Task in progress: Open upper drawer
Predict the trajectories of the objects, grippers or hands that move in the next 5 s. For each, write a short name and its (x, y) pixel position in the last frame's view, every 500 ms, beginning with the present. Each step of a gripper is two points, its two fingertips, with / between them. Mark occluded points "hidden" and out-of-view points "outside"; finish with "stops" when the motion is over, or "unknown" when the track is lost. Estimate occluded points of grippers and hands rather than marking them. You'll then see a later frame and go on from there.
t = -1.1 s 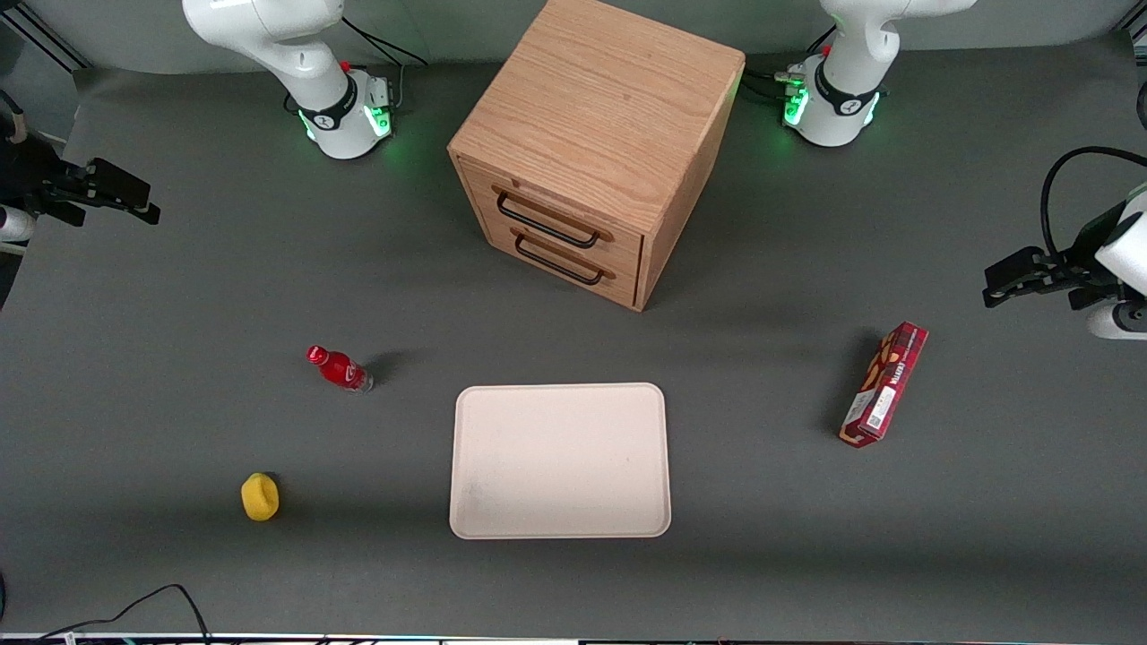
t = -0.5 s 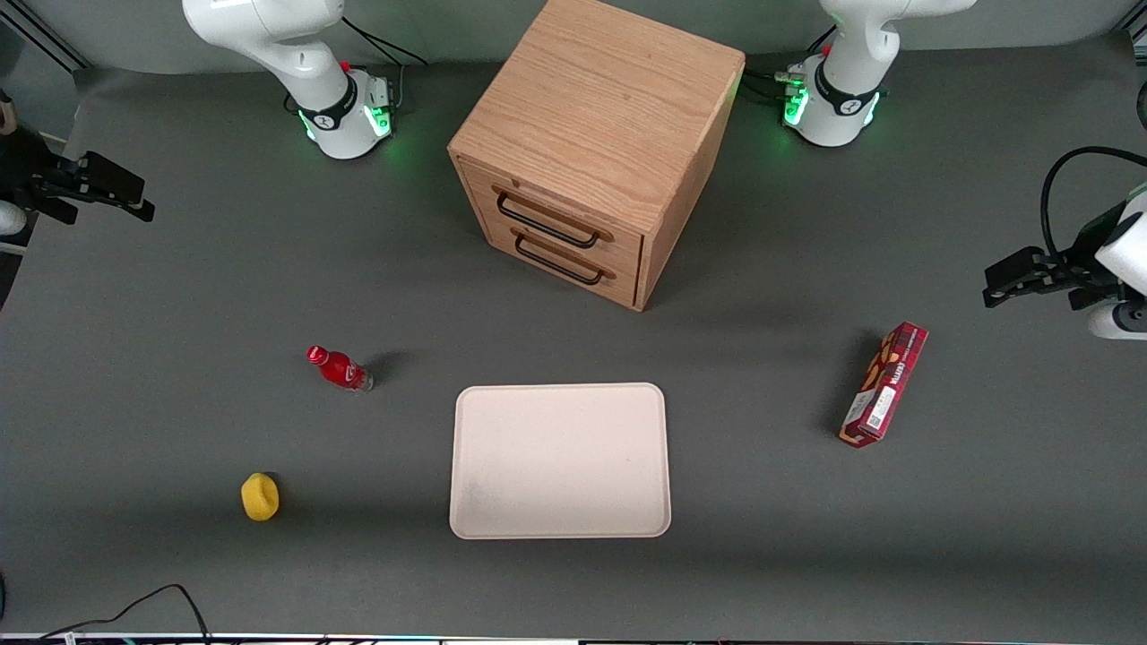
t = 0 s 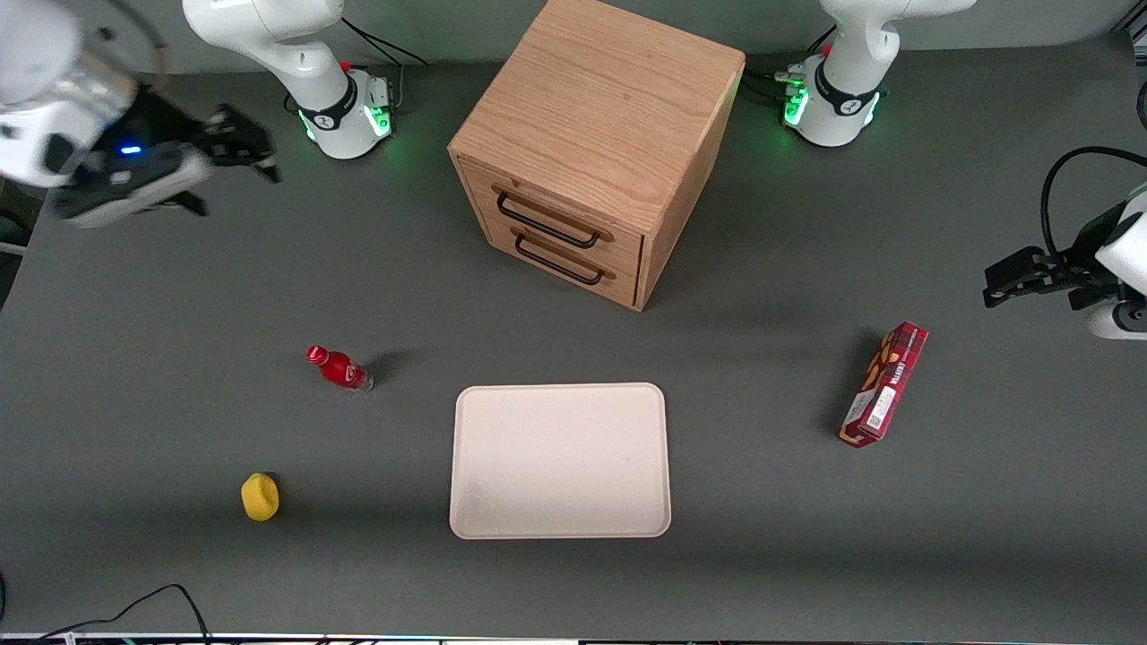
wooden upper drawer with black handle: (586, 149) (586, 149) (586, 149) (586, 149) (585, 152) (568, 188) (550, 227) (527, 262) (511, 285) stops
gripper: (208, 210)/(274, 179) (410, 252)/(430, 189) (492, 269)/(503, 211) (525, 269)/(541, 217) (531, 276)/(547, 225) (505, 332)/(525, 282) (476, 364)/(499, 315) (446, 406)/(470, 355) (403, 427)/(433, 368) (246, 301)/(310, 255) (126, 208)/(199, 193)

